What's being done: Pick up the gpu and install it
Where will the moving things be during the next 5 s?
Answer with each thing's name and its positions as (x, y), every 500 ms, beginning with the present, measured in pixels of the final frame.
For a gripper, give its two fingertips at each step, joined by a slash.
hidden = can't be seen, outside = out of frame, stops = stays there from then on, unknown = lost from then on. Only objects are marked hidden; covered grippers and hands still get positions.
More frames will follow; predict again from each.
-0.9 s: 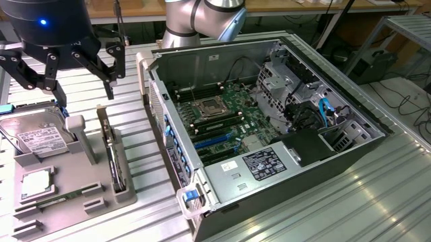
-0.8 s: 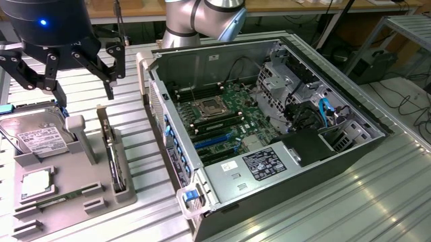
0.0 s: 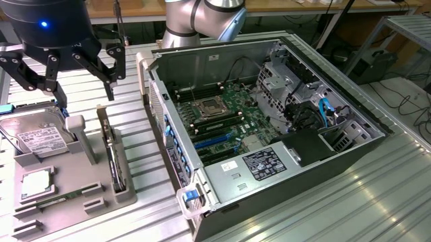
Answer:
gripper: (109, 97)/(67, 104) (110, 98)/(67, 104) (110, 98)/(67, 105) (110, 99)/(68, 105) (110, 100)/(68, 106) (110, 100)/(68, 107) (111, 102)/(69, 108) (111, 103)/(69, 110) (112, 107)/(70, 114) (112, 109)/(71, 118) (113, 113)/(73, 122)

